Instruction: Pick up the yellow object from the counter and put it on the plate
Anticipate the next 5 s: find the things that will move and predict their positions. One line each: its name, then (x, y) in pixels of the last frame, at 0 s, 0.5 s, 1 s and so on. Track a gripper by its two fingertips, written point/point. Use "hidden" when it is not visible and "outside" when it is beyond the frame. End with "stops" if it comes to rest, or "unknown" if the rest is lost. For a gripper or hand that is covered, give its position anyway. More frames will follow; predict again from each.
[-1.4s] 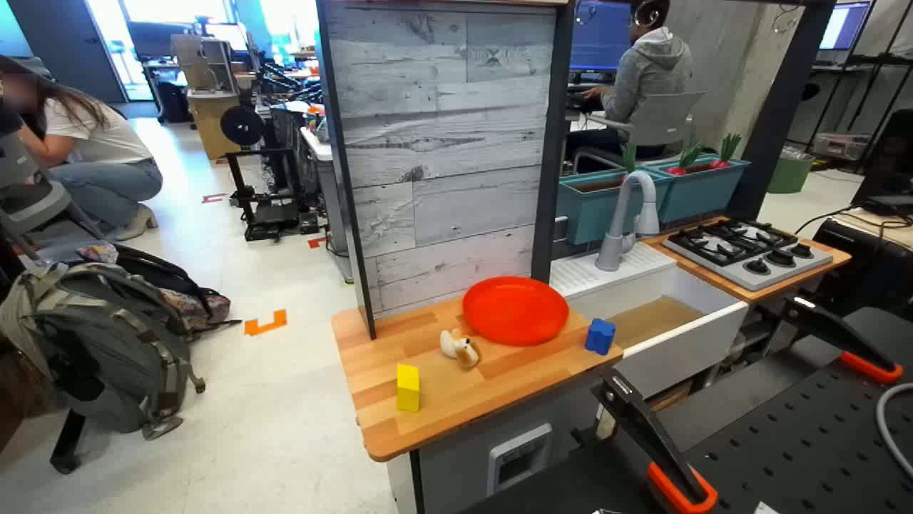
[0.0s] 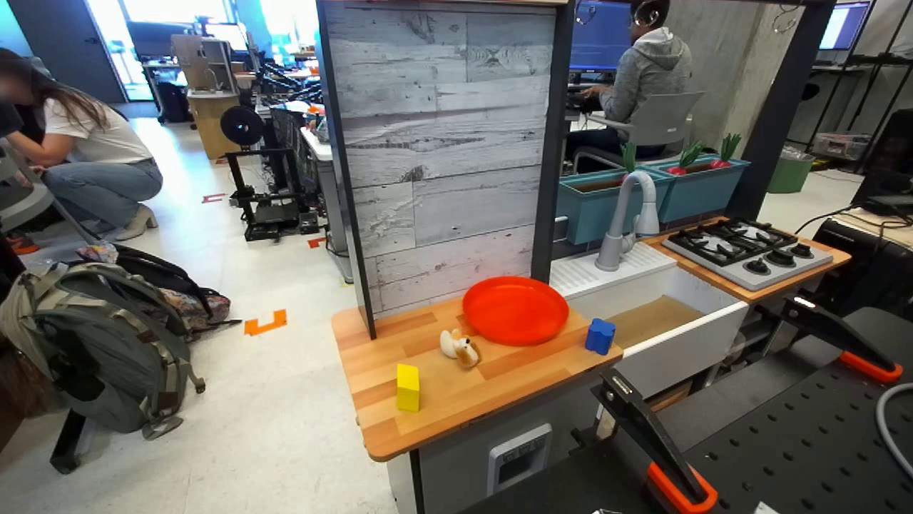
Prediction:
gripper: outside outside outside outside (671, 82)/(608, 85) (587, 254)/(524, 274) (526, 321)/(465, 339) (479, 354)/(418, 372) (443, 369)/(381, 387) (435, 399)/(406, 413) (429, 401)/(411, 412)

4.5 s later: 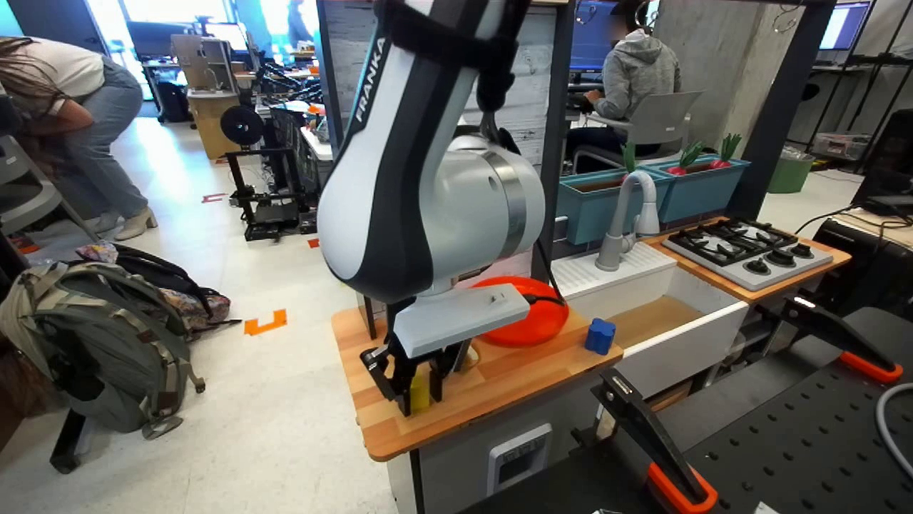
yellow block: (418, 388) (419, 386) (429, 344) (486, 298) (515, 279) (529, 273) (531, 279) (527, 290) (524, 301) stops
gripper: (436, 397)/(405, 411) (429, 403)/(410, 414) (440, 362)/(421, 372) (494, 311)/(476, 317) (542, 286)/(525, 289) (543, 285)/(527, 288) (544, 293)/(528, 296) (540, 309)/(525, 312) (542, 310)/(516, 315) (545, 300)/(497, 305) (544, 287)/(492, 295)

